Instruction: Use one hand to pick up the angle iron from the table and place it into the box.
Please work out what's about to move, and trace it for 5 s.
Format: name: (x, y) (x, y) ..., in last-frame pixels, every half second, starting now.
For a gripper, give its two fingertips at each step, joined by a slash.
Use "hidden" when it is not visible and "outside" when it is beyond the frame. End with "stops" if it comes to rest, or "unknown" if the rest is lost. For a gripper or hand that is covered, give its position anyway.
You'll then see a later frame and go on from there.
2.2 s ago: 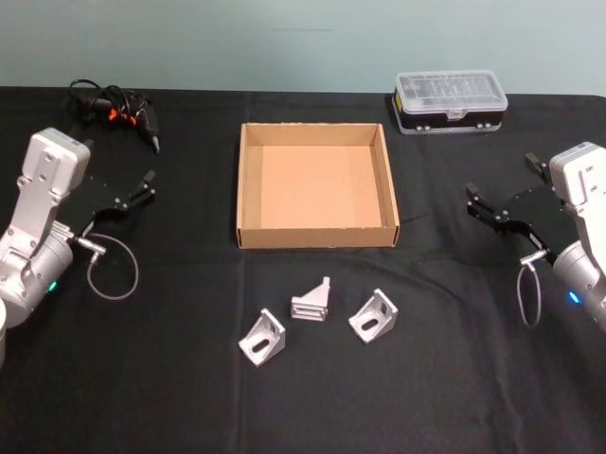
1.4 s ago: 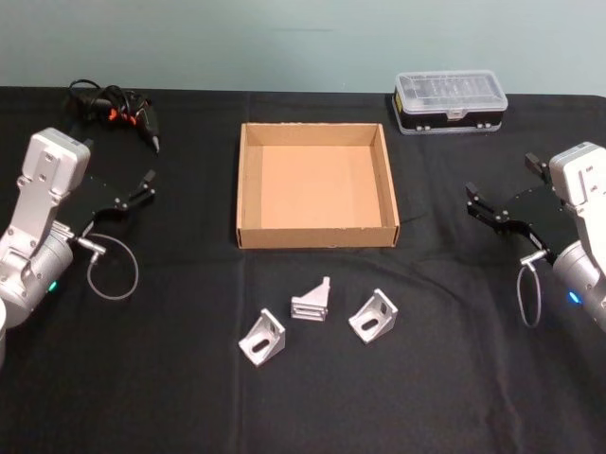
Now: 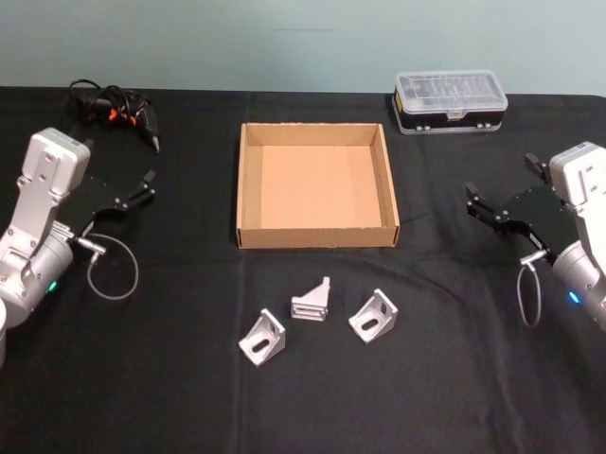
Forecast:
robot's right gripper: (471, 189)/(527, 160) (470, 187)/(526, 158) (461, 174)/(517, 140) (447, 198)/(496, 160) (412, 270)/(455, 232) (379, 303)/(417, 263) (365, 307)/(403, 266) (360, 312)/(398, 272) (359, 320)/(397, 281) (364, 311)/(391, 284) (376, 303)/(385, 293)

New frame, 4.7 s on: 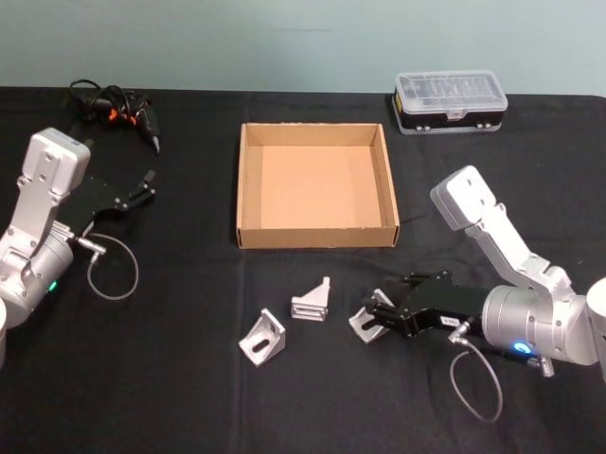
silver angle bracket: (373, 316) (374, 318) (370, 286) (364, 193) (354, 152) (342, 146) (334, 140) (335, 159) (339, 160) (343, 161) (345, 162)
robot's right gripper: (368, 306)/(389, 286) (380, 302)/(384, 298) (379, 268)/(383, 264) (381, 169)/(385, 164) (357, 128)/(361, 124) (344, 132)/(348, 128) (340, 126)/(344, 123) (340, 135)/(346, 130) (334, 136)/(359, 116) (343, 148)/(384, 107) (374, 215)/(404, 160)

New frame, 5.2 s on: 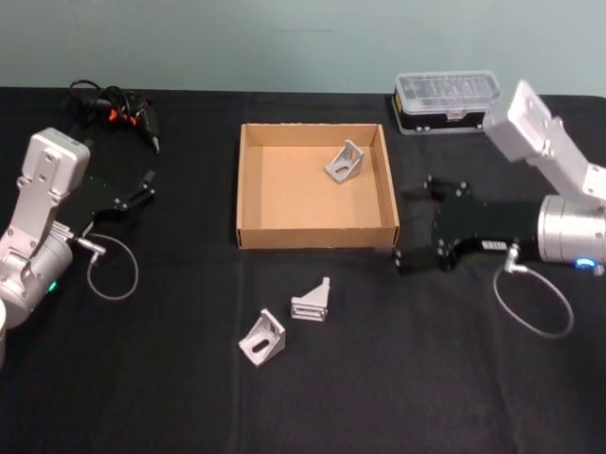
silver angle bracket: (312, 302) (312, 302) (312, 302) (312, 302) (312, 302) (312, 302) (312, 302) (312, 301) (314, 281) (317, 237) (321, 193)
robot's right gripper: (382, 253)/(405, 196) (379, 317)/(393, 260) (348, 342)/(360, 285) (320, 335)/(332, 278) (311, 328)/(325, 273) (312, 326)/(327, 273) (309, 325)/(323, 274) (311, 315)/(320, 285) (312, 311)/(320, 281) (331, 208)/(347, 180) (325, 188)/(342, 164)

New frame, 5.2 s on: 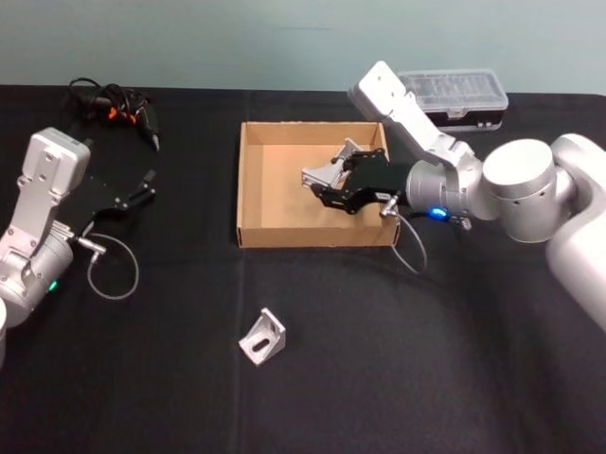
robot's right gripper: (317, 189)/(334, 167) (310, 182)/(328, 162) (308, 188)/(334, 158) (314, 183)/(348, 146) (344, 214)/(374, 166) (354, 278)/(371, 220) (323, 318)/(329, 257) (299, 347)/(298, 285) (292, 353)/(287, 291) (281, 361)/(271, 299) (280, 365)/(266, 304)

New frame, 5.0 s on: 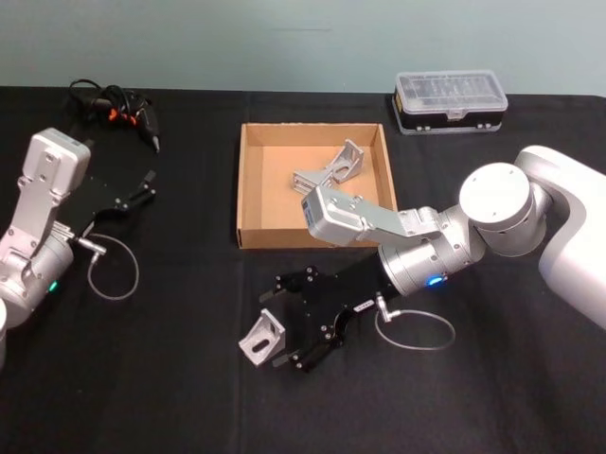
silver angle bracket: (262, 338) (262, 338) (262, 338) (263, 339) (267, 315) (276, 251) (283, 198) (285, 196) (287, 196) (292, 210) (293, 211)
robot's right gripper: (280, 365)/(266, 304) (274, 370)/(259, 309) (274, 373)/(259, 311) (271, 362)/(261, 317) (268, 352)/(262, 322) (267, 303)/(264, 272) (287, 201)/(297, 175) (284, 201)/(295, 177) (284, 201)/(295, 178) (284, 207)/(299, 177) (283, 210)/(308, 164)

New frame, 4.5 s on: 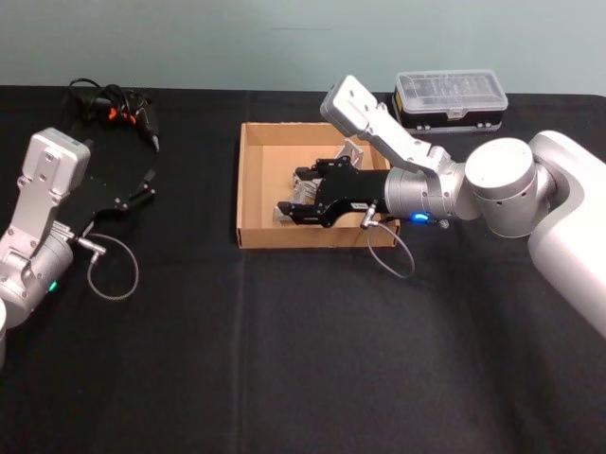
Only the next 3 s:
robot's right gripper: (284, 207)/(299, 177) (283, 210)/(308, 164) (303, 169)/(338, 124) (387, 140)/(434, 106) (419, 156)/(466, 126) (415, 154)/(463, 123) (414, 153)/(462, 123)

